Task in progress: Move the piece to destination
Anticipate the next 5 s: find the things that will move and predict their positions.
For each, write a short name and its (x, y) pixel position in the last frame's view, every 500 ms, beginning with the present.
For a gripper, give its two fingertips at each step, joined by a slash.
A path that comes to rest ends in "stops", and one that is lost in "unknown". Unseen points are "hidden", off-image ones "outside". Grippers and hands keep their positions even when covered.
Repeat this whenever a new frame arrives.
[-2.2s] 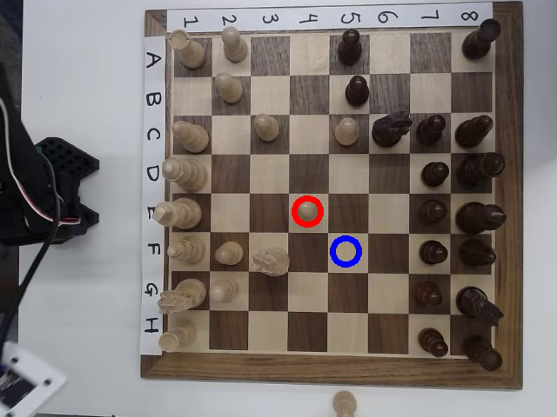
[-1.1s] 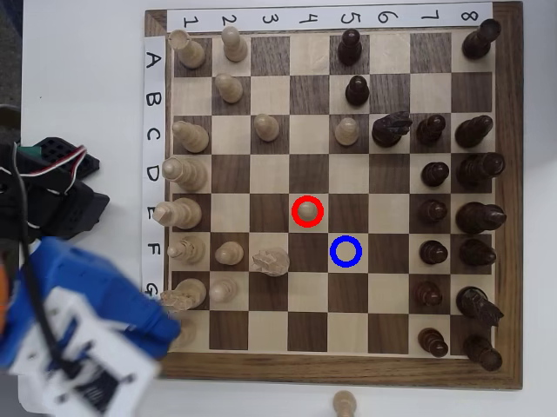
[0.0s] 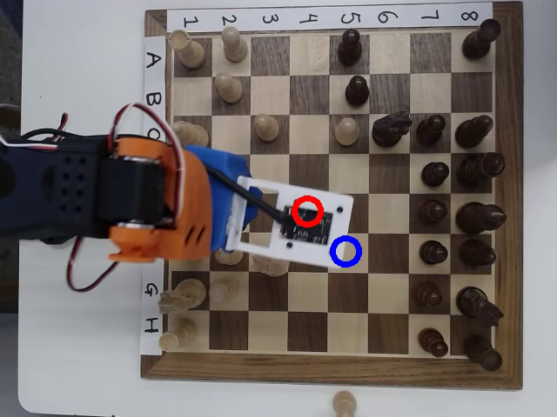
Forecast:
gripper: (259, 197)/(259, 197) (270, 190)/(270, 190) (287, 192)/(286, 196) (308, 193)/(303, 215) (315, 193)/(308, 223) (313, 185)/(307, 215) (314, 186)/(308, 215) (321, 186)/(316, 215) (327, 187)/(321, 217) (330, 190)/(324, 220) (330, 201)/(326, 217)

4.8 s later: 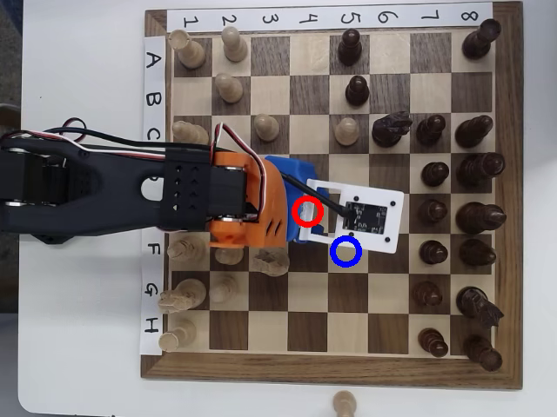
gripper: (331, 196)/(325, 218) (329, 203)/(326, 214) (329, 203)/(326, 214) (325, 202)/(322, 213) (343, 206)/(340, 218) (363, 223)/(359, 235) (367, 238)/(363, 249) (369, 242)/(365, 253) (379, 247)/(376, 258) (371, 247)/(367, 258) (371, 247)/(359, 277)

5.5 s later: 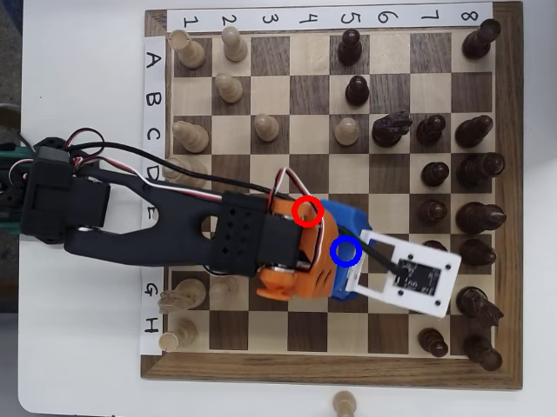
gripper: (376, 240)/(361, 280) (409, 226)/(400, 275) (381, 222)/(386, 272) (206, 234)/(198, 268) (61, 384)/(59, 386) outside (47, 390)/(47, 390) (57, 359)/(57, 360) (56, 355)/(56, 355) (57, 347)/(57, 347) (61, 337)/(61, 337)

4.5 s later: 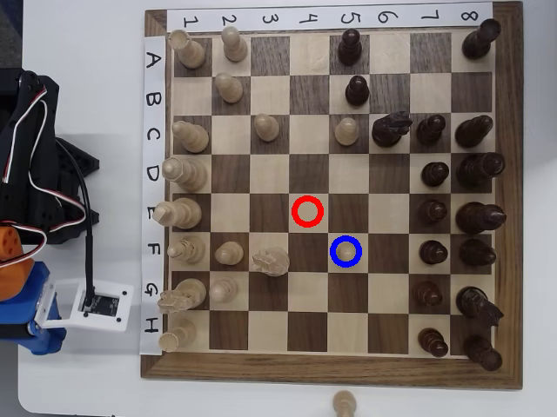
gripper: (57, 347)/(57, 347) (61, 337)/(61, 337) stops

